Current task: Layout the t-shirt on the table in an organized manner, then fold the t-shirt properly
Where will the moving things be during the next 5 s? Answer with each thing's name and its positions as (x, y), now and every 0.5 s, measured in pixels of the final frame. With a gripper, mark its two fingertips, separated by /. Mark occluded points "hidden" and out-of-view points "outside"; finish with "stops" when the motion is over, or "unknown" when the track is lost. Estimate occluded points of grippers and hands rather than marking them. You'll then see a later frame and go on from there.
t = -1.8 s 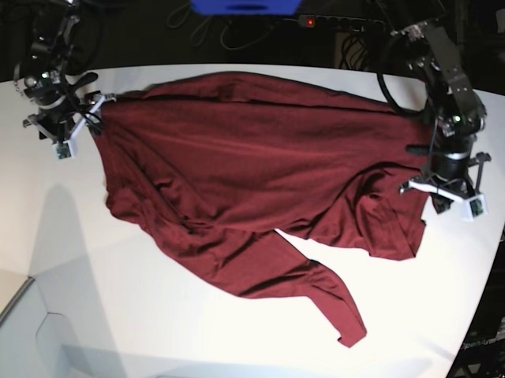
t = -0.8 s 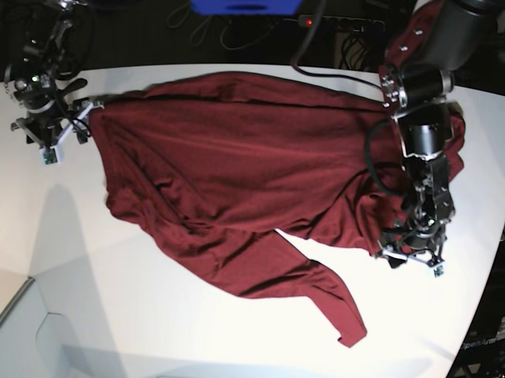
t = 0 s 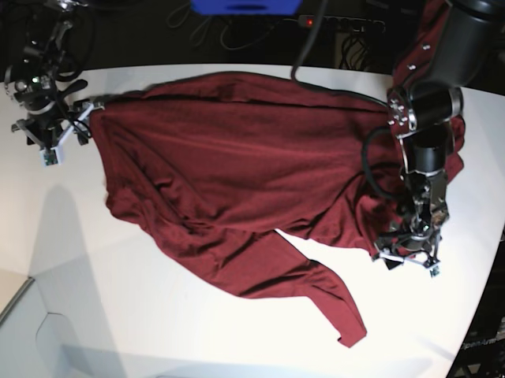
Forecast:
dark red long-sleeved t-shirt: (272, 177) (272, 177) (272, 177) (271, 174) (271, 173) (271, 173) (271, 173) (269, 179) (265, 195) (262, 203) (260, 203)
robot's left gripper: (409, 258)/(388, 269) (398, 258)/(398, 258) (412, 266)/(412, 266) (436, 225)/(435, 225) (432, 216)/(432, 216) (433, 215)/(432, 216) (434, 210)/(434, 210) (443, 211)/(443, 211) (466, 282)/(466, 282) (458, 297)/(458, 297) (424, 295)/(423, 295)
robot's right gripper: (86, 144)/(62, 149) (86, 144)/(62, 149) (84, 152)/(60, 157) (83, 153)/(60, 157) (77, 179)/(52, 183) (109, 215)/(83, 218) (131, 220)/(106, 222) (113, 217)/(111, 217) (91, 267)/(89, 267) (71, 254)/(70, 254) (81, 270)/(79, 270)

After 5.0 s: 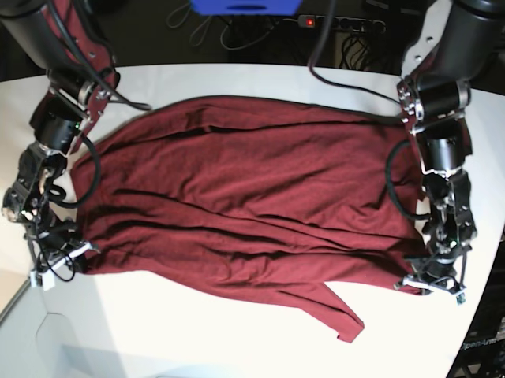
robot's left gripper: (424, 295)/(423, 295) (433, 297)/(414, 307) (438, 240)/(418, 248) (456, 163)/(437, 171) (450, 126)/(431, 133) (420, 128)/(419, 128) (460, 229)/(459, 229) (427, 273)/(426, 274) (438, 235)/(420, 245) (450, 189)/(433, 199) (448, 188)/(431, 199)
robot's right gripper: (81, 270)/(79, 270) (84, 259)/(63, 254) (79, 209)/(55, 207) (110, 146)/(85, 145) (109, 139)/(84, 138) (108, 135)/(83, 134) (108, 136)/(83, 135) (107, 136)/(82, 135) (98, 150)/(71, 149) (148, 142)/(122, 144) (130, 124)/(105, 124)

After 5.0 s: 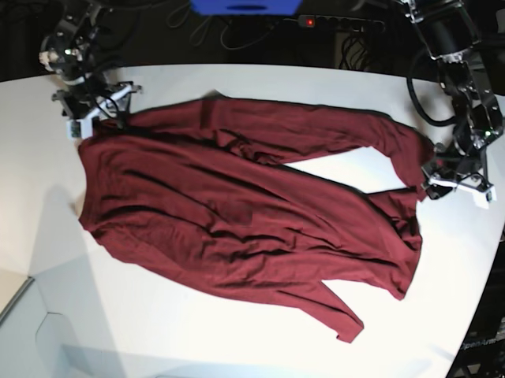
robot's left gripper: (446, 189)/(429, 199) (405, 195)/(387, 204) (418, 182)/(400, 191) (431, 143)/(412, 149) (470, 154)/(451, 161) (442, 206)/(426, 218) (432, 234)/(416, 247) (413, 234)/(396, 245) (410, 239)/(399, 245) (420, 229)/(398, 240) (415, 240)/(402, 247)
robot's right gripper: (126, 122)/(101, 122) (109, 113)/(84, 113) (104, 112)/(78, 112) (101, 128)/(74, 129) (106, 125)/(80, 126) (106, 122)/(80, 122) (106, 117)/(80, 117) (104, 119)/(77, 119) (104, 122)/(78, 123) (103, 127)/(77, 127) (104, 128)/(78, 129)

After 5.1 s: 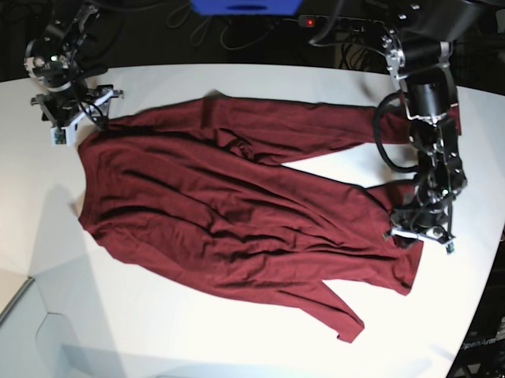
dark red long-sleeved t-shirt: (257, 200) (257, 200) (259, 200) (267, 198) (270, 196) (271, 193) (271, 190) (271, 188) stops
robot's left gripper: (414, 241)/(401, 248) (410, 234)/(398, 240) (416, 250)/(415, 250) (460, 196)/(459, 196) (452, 135)/(451, 136) (456, 143)/(455, 143) (474, 157)/(473, 157) (463, 134)/(462, 135) (465, 143)/(461, 146) (481, 149)/(467, 160) (478, 222)/(467, 236)
robot's right gripper: (104, 129)/(78, 129) (103, 128)/(77, 129) (103, 129)/(77, 130) (103, 134)/(77, 134) (104, 142)/(78, 143) (121, 155)/(96, 157) (96, 174)/(73, 174) (94, 164)/(71, 165) (93, 162)/(69, 164) (88, 163)/(64, 163) (62, 202)/(37, 200)

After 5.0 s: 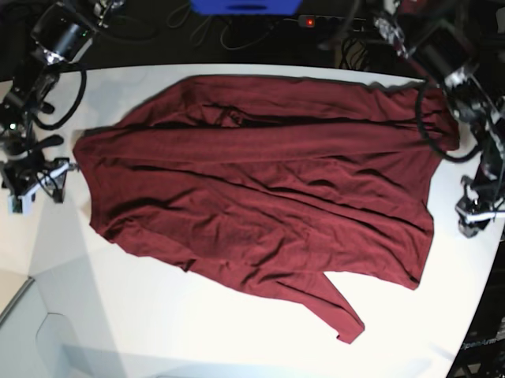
dark red long-sleeved t-shirt: (271, 184) (271, 184) (271, 184) (271, 184) (271, 178) (271, 175) (272, 174) (273, 171) stops
robot's left gripper: (478, 222)/(467, 236) (411, 306)/(393, 313) (399, 266)/(381, 272) (408, 237)/(391, 242) (424, 215)/(406, 218) (427, 235)/(408, 240) (420, 223)/(403, 228) (435, 205)/(418, 210) (441, 224)/(422, 228) (418, 216)/(400, 220) (434, 207)/(417, 212)
robot's right gripper: (62, 202)/(37, 200) (86, 198)/(61, 201) (98, 200)/(73, 203) (142, 193)/(117, 200) (130, 164)/(105, 173) (116, 187)/(90, 196) (126, 213)/(101, 218) (121, 170)/(96, 177) (119, 171)/(92, 181) (130, 206)/(110, 211) (135, 176)/(133, 176)

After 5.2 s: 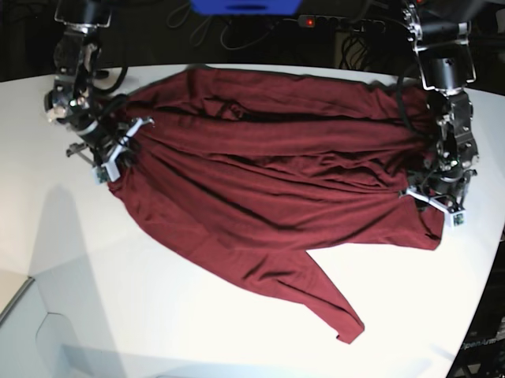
dark red long-sleeved t-shirt: (276, 169) (278, 165) (278, 165) (278, 165) (278, 165) (278, 165) (278, 161) (279, 157) stops
robot's left gripper: (435, 206)/(418, 211) (432, 250)/(413, 254) (361, 290)/(341, 294) (359, 305)/(340, 310) (330, 289)/(304, 291) (302, 279)/(276, 274) (323, 262)/(298, 256) (336, 231)/(310, 224) (339, 235)/(310, 226) (354, 268)/(327, 263) (368, 246)/(340, 240)
robot's right gripper: (134, 161)/(133, 161) (121, 174)/(120, 174) (121, 177)/(119, 177) (122, 160)/(106, 166) (123, 160)/(107, 166) (123, 159)/(107, 165) (123, 160)/(107, 167) (123, 166)/(108, 172) (123, 166)/(107, 173) (123, 165)/(108, 171) (152, 208)/(136, 216)

